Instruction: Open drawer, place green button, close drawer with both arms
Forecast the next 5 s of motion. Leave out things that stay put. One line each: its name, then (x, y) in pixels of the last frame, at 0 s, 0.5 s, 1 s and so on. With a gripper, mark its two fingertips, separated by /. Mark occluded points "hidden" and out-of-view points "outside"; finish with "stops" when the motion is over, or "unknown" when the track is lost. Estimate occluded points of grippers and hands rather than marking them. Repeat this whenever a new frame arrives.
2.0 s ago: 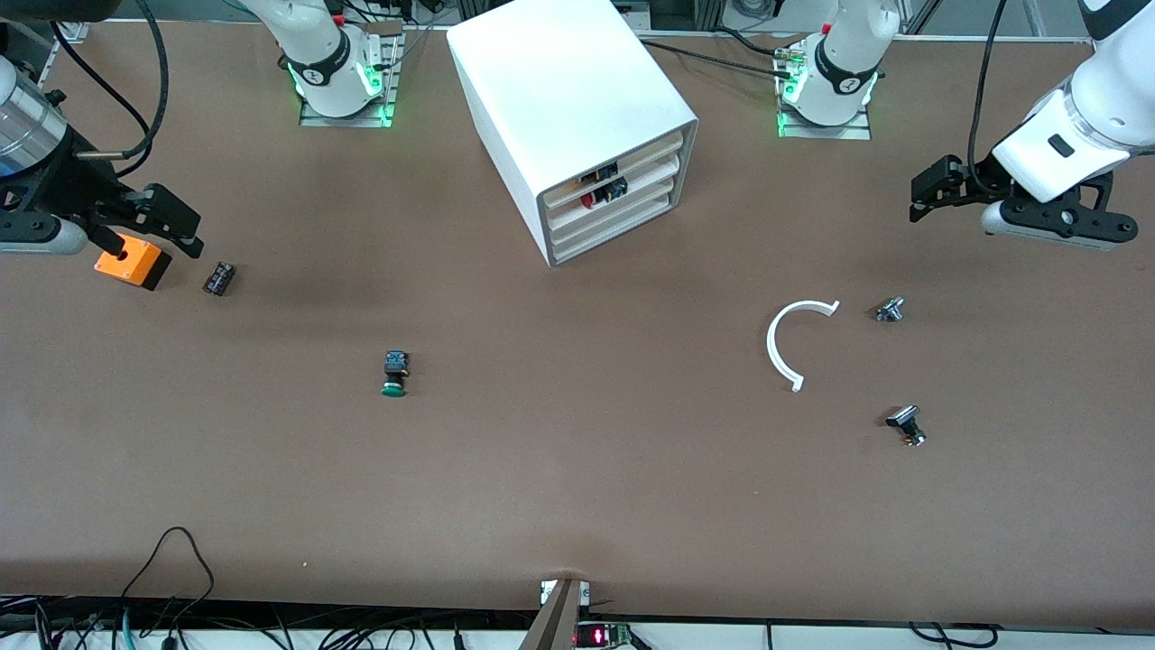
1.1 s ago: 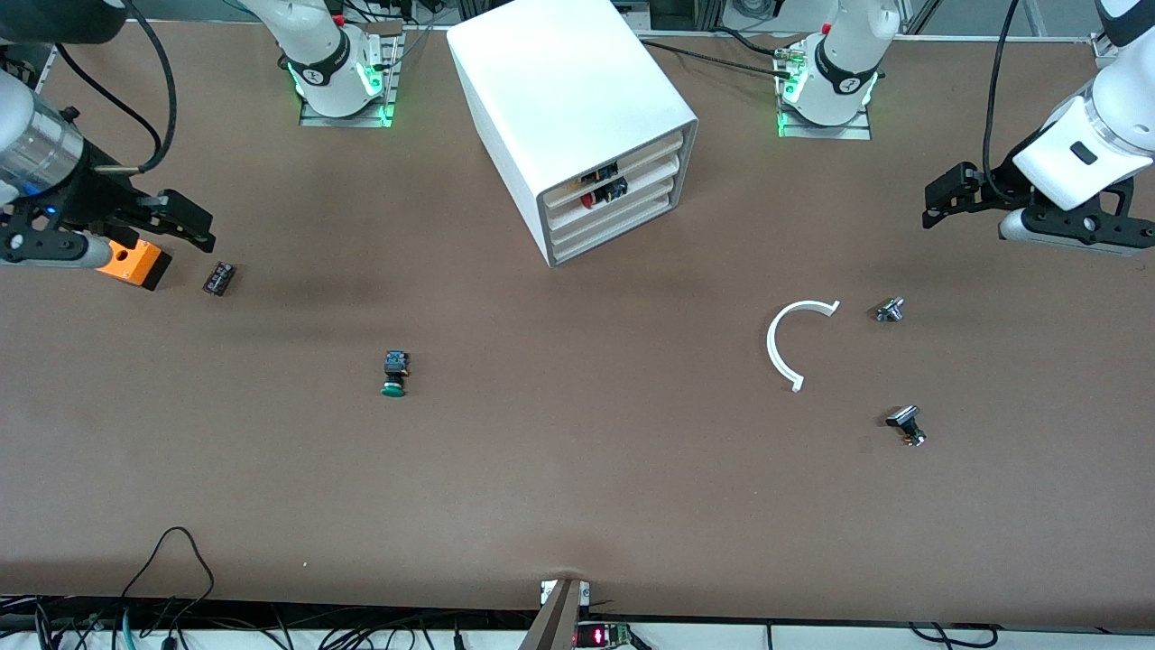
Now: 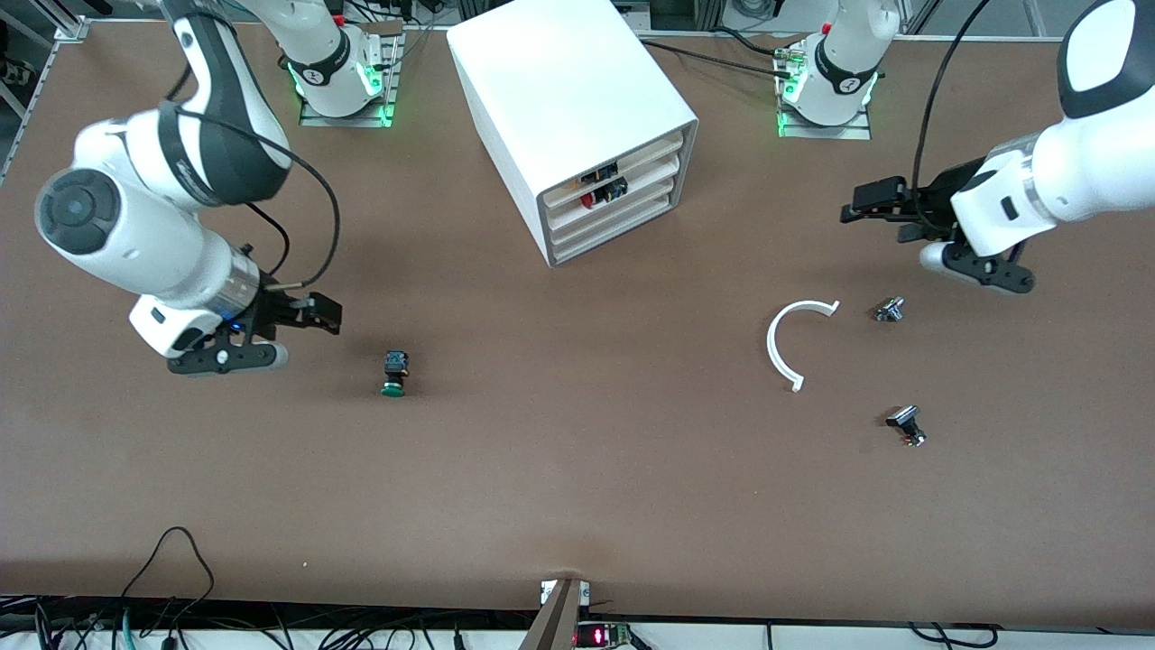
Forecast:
green push button: (395, 374) (395, 374) (395, 374) (395, 374) (394, 374) (392, 373) (399, 369) (427, 358) (463, 343) (483, 337) (524, 322)
white drawer: (588, 177) (588, 177) (588, 177) (588, 177) (588, 177) (588, 177) (588, 177) (588, 177) (588, 177) (589, 179) (602, 203)
robot's left gripper: (840, 215)/(891, 234) (744, 228)/(762, 256) (666, 230)/(673, 258) (669, 229)/(674, 252) (642, 212)/(645, 229) (636, 207)/(639, 219) (630, 203)/(632, 212) (637, 199)/(639, 213) (629, 197)/(631, 208) (629, 199)/(630, 203) (649, 238)/(650, 243)
robot's right gripper: (275, 335)/(334, 330) (335, 360)/(386, 354) (372, 367)/(417, 361) (386, 367)/(411, 363) (388, 367)/(407, 365) (380, 362)/(400, 364) (393, 352)/(414, 359) (429, 336)/(449, 348) (464, 322)/(484, 336) (486, 316)/(505, 332) (527, 301)/(543, 319)

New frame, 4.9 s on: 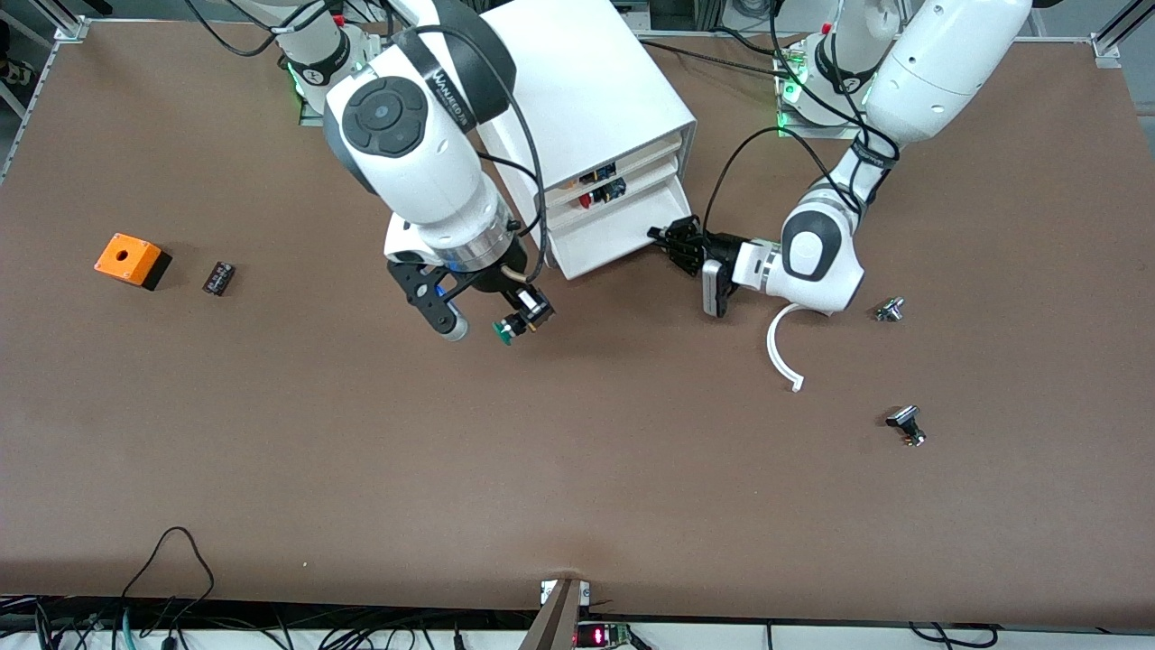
green push button: (516, 325) (584, 301) (612, 291) (628, 286) (635, 283) (635, 283) (635, 283) (635, 283) (634, 281) (616, 248) (602, 221)
white drawer: (601, 200) (614, 226) (618, 235) (620, 239) (621, 240) (621, 240) (621, 240) (621, 240) (620, 238) (603, 205) (590, 180)
robot's left gripper: (647, 233)/(647, 238) (658, 262)/(660, 267) (673, 279)/(675, 288) (731, 266)/(736, 297) (778, 269)/(807, 291) (799, 281)/(852, 290) (760, 312)/(813, 309) (673, 322)/(721, 311) (646, 302)/(690, 290) (624, 264)/(667, 252) (605, 236)/(648, 224)
robot's right gripper: (521, 303)/(538, 321) (591, 280)/(604, 299) (626, 267)/(636, 286) (638, 267)/(647, 284) (637, 269)/(649, 293) (620, 269)/(640, 311) (540, 294)/(576, 334) (394, 315)/(449, 340) (248, 311)/(312, 326) (171, 253)/(235, 265) (137, 211)/(205, 221)

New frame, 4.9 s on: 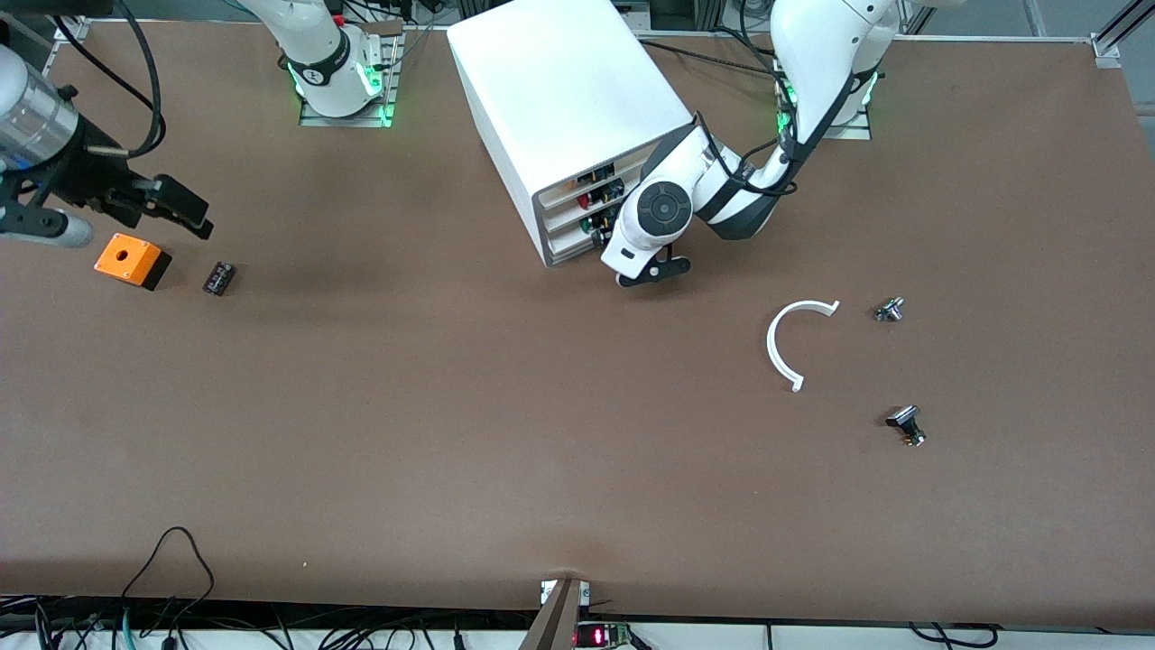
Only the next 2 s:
robot's left gripper: (606, 238)/(649, 227) (608, 246)/(652, 233) (671, 284)/(726, 271) (765, 276)/(830, 275) (901, 269)/(972, 276)

